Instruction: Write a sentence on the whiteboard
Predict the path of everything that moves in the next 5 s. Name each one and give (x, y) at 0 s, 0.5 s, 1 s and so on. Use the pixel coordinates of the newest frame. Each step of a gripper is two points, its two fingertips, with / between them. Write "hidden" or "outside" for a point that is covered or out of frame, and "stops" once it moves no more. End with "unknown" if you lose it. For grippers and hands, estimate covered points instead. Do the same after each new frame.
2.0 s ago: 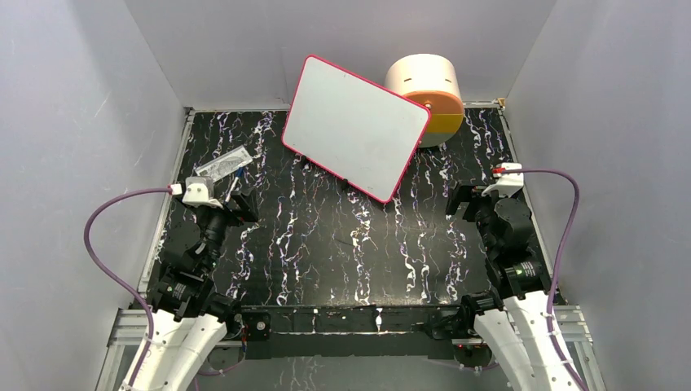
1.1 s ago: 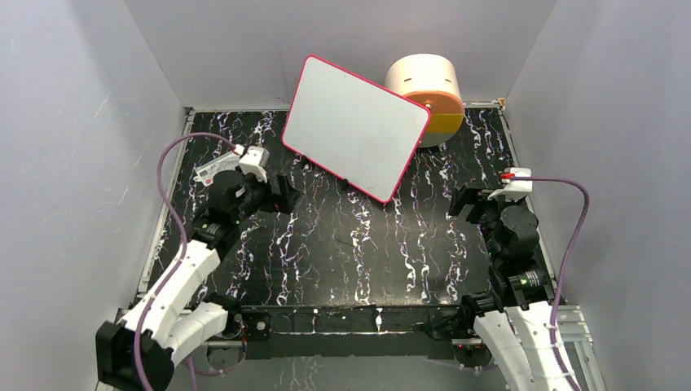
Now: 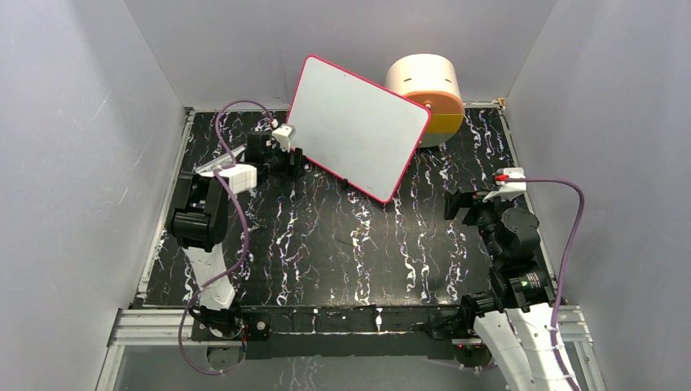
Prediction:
red-framed whiteboard: (354, 129) (354, 129) (354, 130) (356, 145) (355, 154) (353, 161) (356, 167) stops
robot's left gripper: (289, 167)/(306, 172) (299, 160)/(308, 164) (307, 165)/(310, 166) (310, 190)/(313, 191) (317, 208)/(320, 208) (325, 221)/(328, 220) (332, 231)/(335, 230) (325, 239)/(346, 232) (300, 220)/(332, 215) (236, 189)/(270, 180) (209, 189)/(237, 175)

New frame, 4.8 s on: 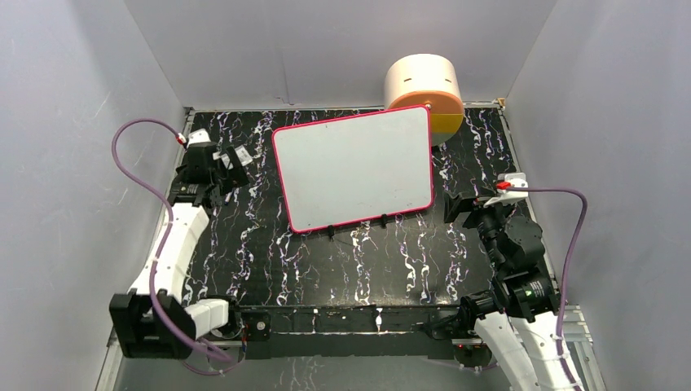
white marker pen: (233, 187) (233, 187) (233, 187) (233, 187) (240, 194) (241, 190) (262, 187) (289, 184) (316, 181) (338, 175) (347, 174)
blue marker cap: hidden hidden hidden hidden hidden hidden hidden hidden (309, 159) (326, 155) (336, 154)
robot's left gripper: (210, 188)/(241, 175) (215, 188)/(240, 177) (226, 182)/(239, 178) (234, 183)/(240, 181) (239, 191)/(241, 190) (238, 186)/(240, 185) (244, 168)/(246, 166) (275, 164)/(277, 162) (314, 173)/(315, 172) (334, 168)/(336, 166) (345, 165)/(346, 163)
robot's right gripper: (445, 190)/(480, 186) (445, 191)/(480, 186) (443, 191)/(477, 186) (442, 191)/(476, 186) (442, 191)/(476, 186) (438, 193)/(471, 186) (418, 195)/(448, 185) (391, 192)/(414, 181) (367, 180)/(389, 170) (347, 181)/(364, 172) (345, 181)/(355, 177)

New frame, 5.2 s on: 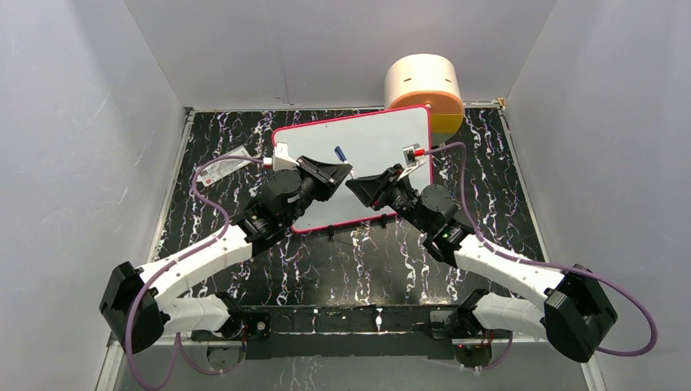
white marker pen: (351, 173) (351, 175) (357, 187) (364, 206) (360, 220) stops
blue marker cap: (340, 153) (338, 158) (340, 173) (345, 198) (341, 216) (339, 220) hidden hidden hidden hidden (340, 221)
robot's left gripper: (349, 167)/(350, 165) (345, 173)/(348, 169) (313, 171)/(339, 176) (325, 185)/(344, 212) (344, 211)/(350, 236) (348, 216)/(347, 234) (349, 226)/(348, 232) (345, 231)/(345, 234) (344, 227)/(344, 230) stops
robot's right gripper: (347, 180)/(351, 178) (351, 184)/(353, 183) (357, 188)/(359, 187) (369, 211)/(370, 210) (367, 226)/(368, 224) (367, 229)/(367, 227) (366, 230)/(366, 228) (358, 232)/(361, 219) (352, 230)/(356, 213) (355, 220)/(358, 210) (357, 218)/(358, 212)

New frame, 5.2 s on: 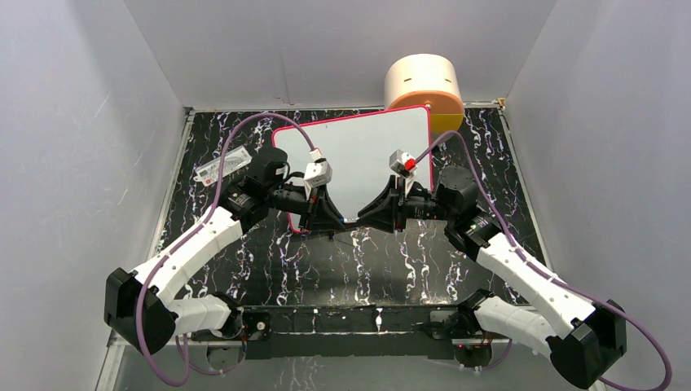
white marker pen: (360, 223) (360, 223) (360, 224) (375, 214) (392, 203) (406, 194) (408, 194) (408, 194) (408, 194) (405, 193) (399, 190)
blue marker cap: (340, 221) (340, 221) (340, 221) hidden hidden hidden hidden hidden (356, 268) stops
robot's left gripper: (346, 225)/(346, 227) (346, 226)/(345, 228) (345, 226)/(344, 228) (336, 218)/(336, 220) (348, 238)/(349, 240) (355, 252)/(356, 253) (357, 261)/(358, 263) (355, 257)/(360, 264) (347, 230)/(364, 246) (303, 171)/(332, 182) (256, 148)/(286, 149)
robot's right gripper: (356, 220)/(357, 214) (356, 220)/(356, 218) (358, 220)/(358, 217) (374, 214)/(375, 212) (395, 199)/(397, 197) (405, 193)/(407, 191) (406, 192)/(408, 190) (405, 193)/(407, 191) (405, 192)/(407, 190) (403, 191)/(405, 189) (399, 187)/(401, 185)

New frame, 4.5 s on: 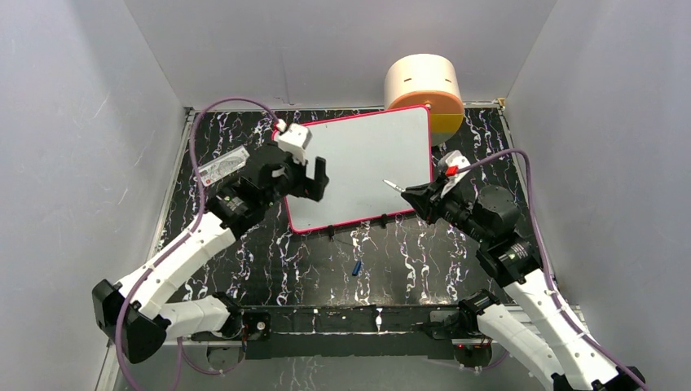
white marker pen: (405, 193) (399, 190) (393, 189) (388, 189) (384, 190) (364, 193) (341, 197) hidden hidden hidden hidden
robot's left gripper: (300, 168)/(329, 179) (254, 148)/(284, 148) (260, 138)/(277, 135) (282, 141)/(285, 140) (286, 150)/(286, 151) (287, 160)/(287, 161) (287, 161)/(287, 161) (296, 166)/(296, 166) stops
robot's right gripper: (403, 191)/(405, 189) (398, 186)/(401, 185) (390, 186)/(393, 184) (387, 187)/(389, 185) (383, 190)/(385, 187) (357, 196)/(359, 194) (328, 190)/(331, 187) (313, 180)/(315, 178) stops

